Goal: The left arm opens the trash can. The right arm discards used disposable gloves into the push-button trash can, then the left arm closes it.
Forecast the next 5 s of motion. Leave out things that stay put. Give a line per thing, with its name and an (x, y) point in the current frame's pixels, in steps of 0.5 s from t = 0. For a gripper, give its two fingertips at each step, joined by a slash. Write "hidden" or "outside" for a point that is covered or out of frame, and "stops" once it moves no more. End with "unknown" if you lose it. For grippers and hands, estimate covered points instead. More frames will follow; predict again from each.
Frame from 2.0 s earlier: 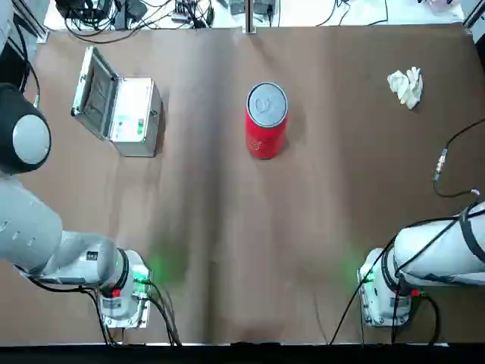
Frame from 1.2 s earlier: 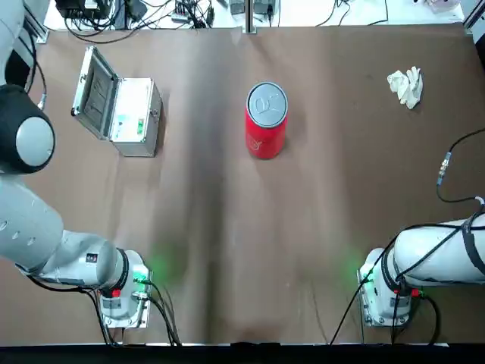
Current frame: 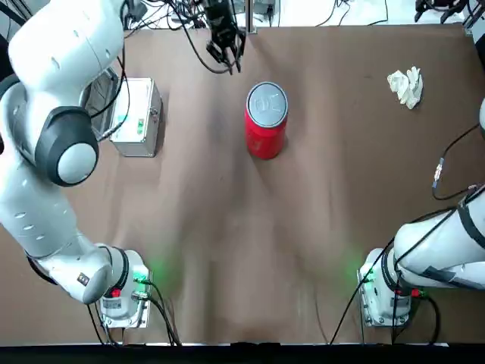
left gripper: (231, 74)/(239, 71) (255, 85)/(257, 85) (269, 92)/(271, 91) (275, 97)/(277, 97) (278, 102)/(281, 101) (279, 106)/(281, 105) (278, 103)/(281, 102) (269, 89)/(274, 88) (228, 63)/(246, 59) (175, 36)/(203, 31) (145, 24)/(176, 19)
right gripper: (416, 21)/(442, 23) (410, 54)/(432, 55) (402, 75)/(421, 77) (401, 85)/(420, 90) (401, 89)/(420, 95) (400, 85)/(419, 91) (401, 83)/(418, 90) (402, 86)/(415, 93) (406, 86)/(412, 90) (406, 85)/(409, 87) (401, 74)/(404, 75)

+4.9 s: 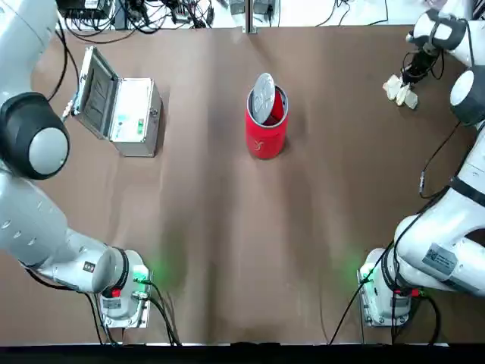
white disposable gloves: (400, 91) (401, 57) (373, 38) (342, 55) (310, 80) (296, 88) (288, 97) (284, 101) (281, 102) stops
left gripper: (145, 24)/(176, 19) outside outside outside outside outside outside (106, 17)/(136, 11) (109, 18)/(139, 13) (115, 20)/(144, 15) (119, 21)/(147, 16)
right gripper: (402, 84)/(405, 86) (400, 46)/(403, 47) (373, 24)/(376, 25) (339, 40)/(342, 41) (305, 66)/(308, 67) (292, 75)/(295, 76) (282, 85)/(285, 86) (278, 88)/(281, 89) stops

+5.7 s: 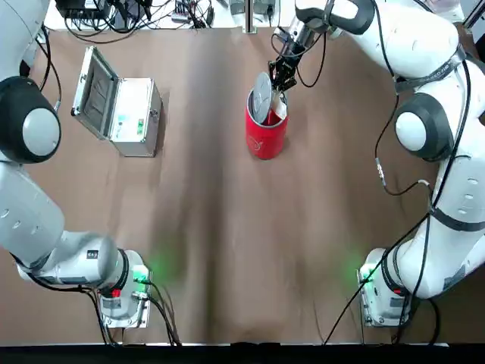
left gripper: (124, 23)/(150, 18) (125, 24)/(152, 19) (135, 25)/(161, 21) (157, 28)/(179, 23) (199, 43)/(213, 38) (242, 59)/(245, 58) (269, 71)/(272, 70) (273, 64)/(275, 63) (271, 61)/(273, 60) (262, 75)/(265, 75) (264, 82)/(266, 81)
right gripper: (275, 90)/(278, 92) (271, 88)/(279, 94) (267, 82)/(283, 95) (276, 72)/(295, 87) (301, 49)/(320, 66) (342, 24)/(363, 39) (374, 5)/(398, 13) (386, 2)/(413, 6) (393, 2)/(421, 4) outside outside

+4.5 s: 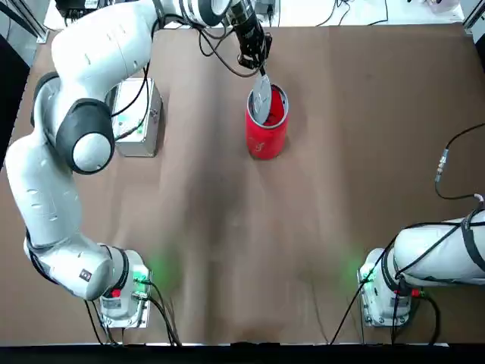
gray trash can lid: (261, 99) (262, 99) (264, 100) (266, 101) (267, 103) stops
left gripper: (262, 75)/(264, 74) (264, 81)/(266, 81) (268, 85)/(270, 84) (271, 90)/(273, 89) (275, 95)/(277, 94) (276, 99)/(279, 98) (277, 101)/(279, 100) (277, 103)/(279, 102) stops

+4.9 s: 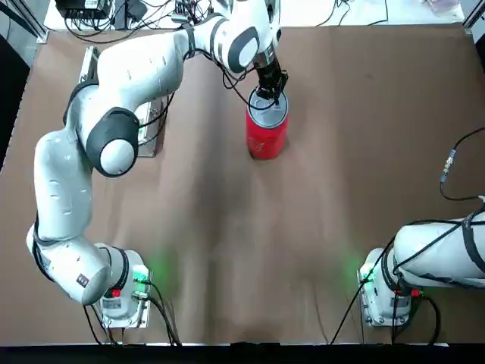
left gripper: (276, 105)/(278, 105) (276, 106)/(278, 105) (276, 106)/(278, 105) (276, 106)/(278, 105) (276, 106)/(278, 105) (276, 106)/(278, 105) (275, 106)/(278, 105) (274, 104)/(276, 104) (257, 89)/(266, 86) (219, 65)/(239, 60) (169, 42)/(194, 37)

